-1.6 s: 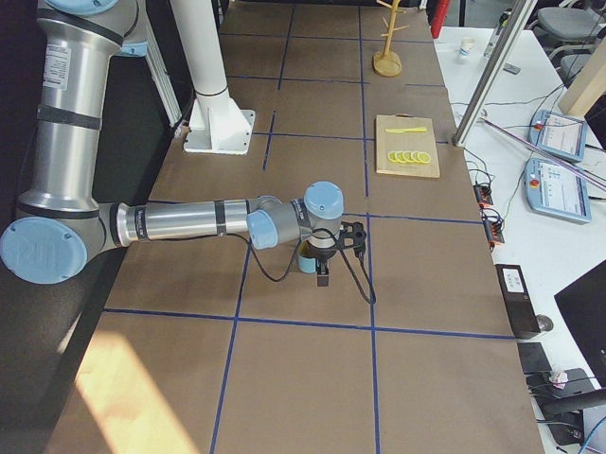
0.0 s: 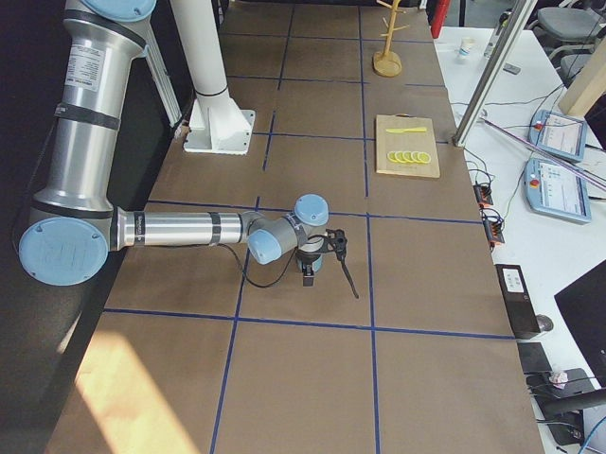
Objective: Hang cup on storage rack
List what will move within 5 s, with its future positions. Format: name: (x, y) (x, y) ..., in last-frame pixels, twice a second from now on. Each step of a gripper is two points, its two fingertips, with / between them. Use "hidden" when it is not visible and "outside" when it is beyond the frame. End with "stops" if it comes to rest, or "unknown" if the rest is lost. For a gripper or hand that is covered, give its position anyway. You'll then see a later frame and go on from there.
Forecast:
blue cup with yellow inside: (309, 258) (310, 258) (313, 246) (319, 207) (326, 169) (329, 136) (324, 127) stops
robot's right gripper: (306, 257)/(307, 282) (311, 259)/(312, 273) (313, 262)/(313, 263) (319, 219)/(320, 220) (336, 162)/(337, 163) (336, 140)/(337, 141) (332, 128)/(332, 128) (326, 128)/(327, 129) (323, 120)/(329, 127) (327, 102)/(336, 116) (353, 137)/(359, 155)

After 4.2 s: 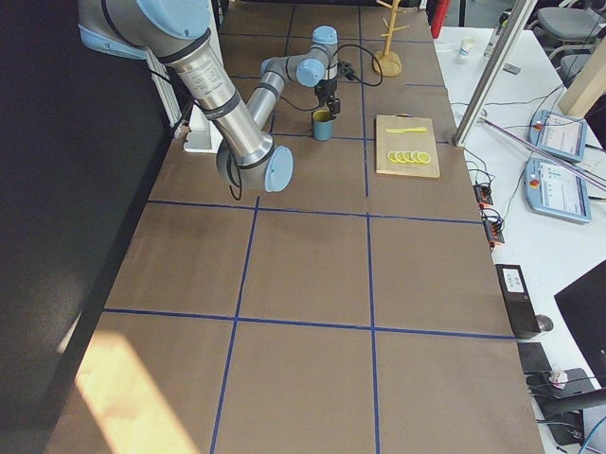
robot's left gripper: outside/(330, 2) outside/(330, 2) outside/(330, 3) outside/(331, 2) outside/(335, 2) outside/(342, 1) outside/(343, 1) (352, 8)/(345, 15) (347, 45)/(335, 48) (340, 71)/(324, 73) (326, 96)/(308, 100)
robot's right gripper: (322, 108)/(332, 119) (339, 114)/(346, 130) (359, 166)/(368, 186) (350, 237)/(362, 262) (317, 284)/(322, 317) (311, 289)/(315, 322) stops

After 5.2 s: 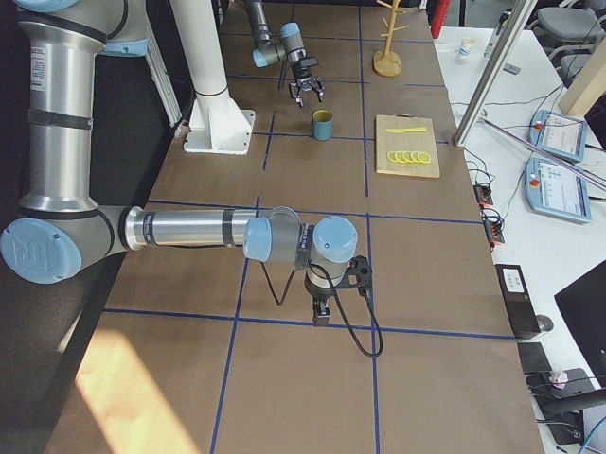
blue cup with yellow inside: (322, 125) (322, 125) (322, 125) (322, 125) (334, 109) (348, 92) (362, 75) (383, 47) (405, 18) stops
robot's left gripper: (321, 104)/(303, 109) (320, 115)/(303, 122) (320, 121)/(304, 127) (318, 125)/(306, 130) (314, 127)/(310, 128) (323, 114)/(320, 114) (345, 87)/(343, 86) (373, 52)/(374, 48) (397, 15)/(399, 10) (402, 7)/(404, 2) (403, 9)/(404, 4)

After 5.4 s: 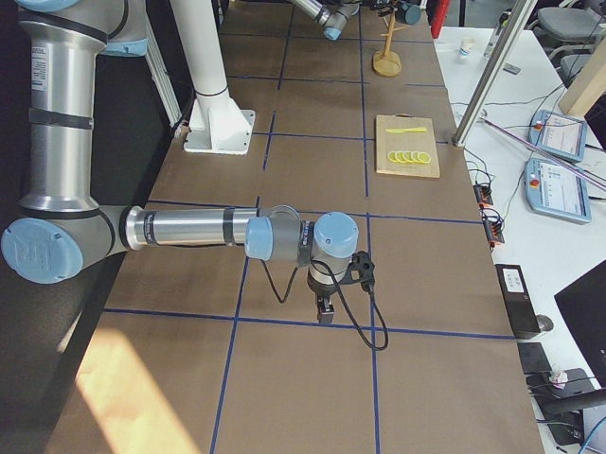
robot's left gripper: (403, 9)/(405, 4) (398, 10)/(400, 6) (395, 10)/(397, 6) (391, 16)/(396, 0) (384, 15)/outside (369, 5)/outside (355, 14)/outside (353, 23)/(349, 19) (357, 13)/(349, 22) outside/(355, 7) outside

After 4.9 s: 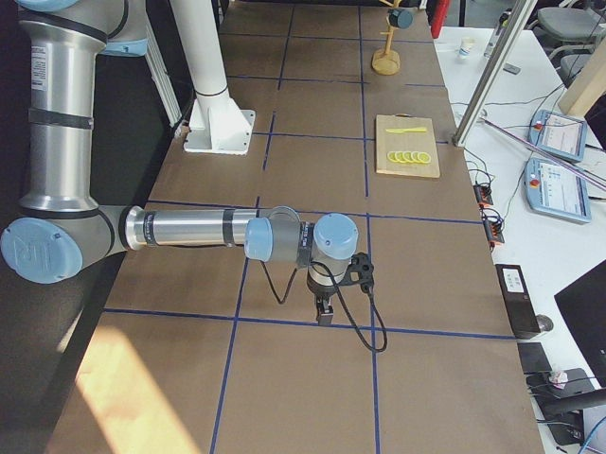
robot's left gripper: outside outside outside/(339, 5) outside/(337, 5) outside/(333, 6) outside/(330, 6) stops

